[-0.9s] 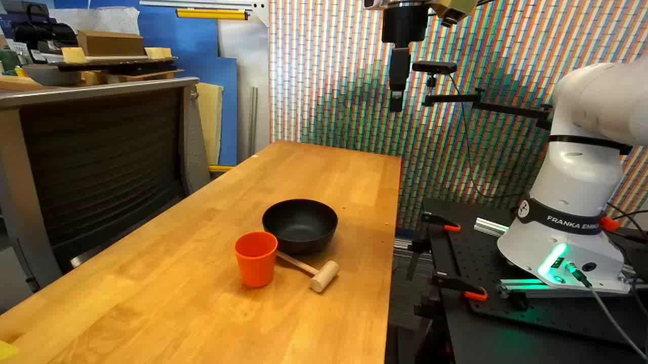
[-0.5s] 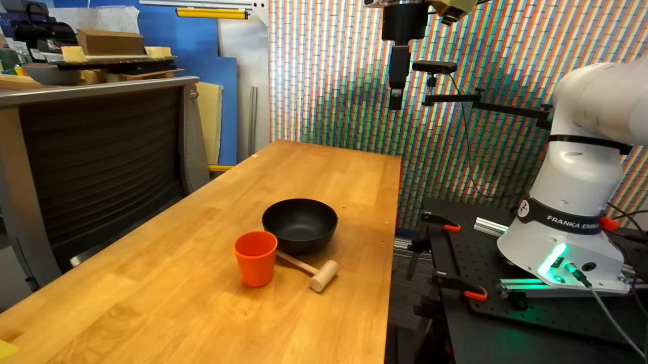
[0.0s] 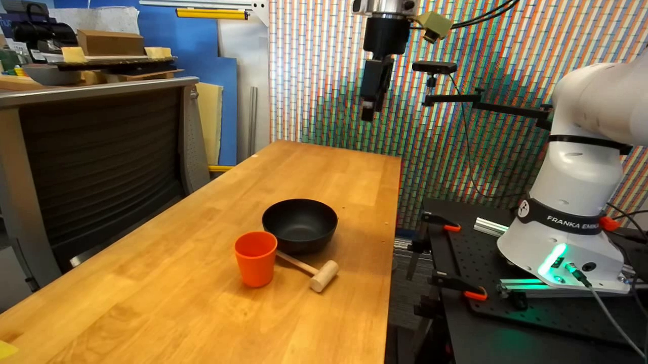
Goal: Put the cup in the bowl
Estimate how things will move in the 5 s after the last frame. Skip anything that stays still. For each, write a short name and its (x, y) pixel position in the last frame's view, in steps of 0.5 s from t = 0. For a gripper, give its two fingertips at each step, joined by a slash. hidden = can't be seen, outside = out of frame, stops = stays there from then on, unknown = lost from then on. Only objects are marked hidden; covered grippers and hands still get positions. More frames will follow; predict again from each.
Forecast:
orange cup: (256, 259) (256, 259) (256, 259) (257, 258) (261, 251) (278, 223) (295, 194) (313, 166) (339, 190) (331, 197) (339, 199)
black bowl: (300, 225) (300, 225) (300, 225) (300, 225) (303, 223) (318, 213) (334, 202) stops
gripper: (376, 111)/(367, 121) (321, 169)/(303, 187) (287, 208)/(267, 236) (269, 236)/(256, 255) (271, 233)/(268, 237) (285, 208)/(284, 209) (303, 181)/(302, 182) (325, 154)/(324, 155) (351, 180)/(349, 180) (342, 190)/(340, 191) (345, 178)/(332, 184)

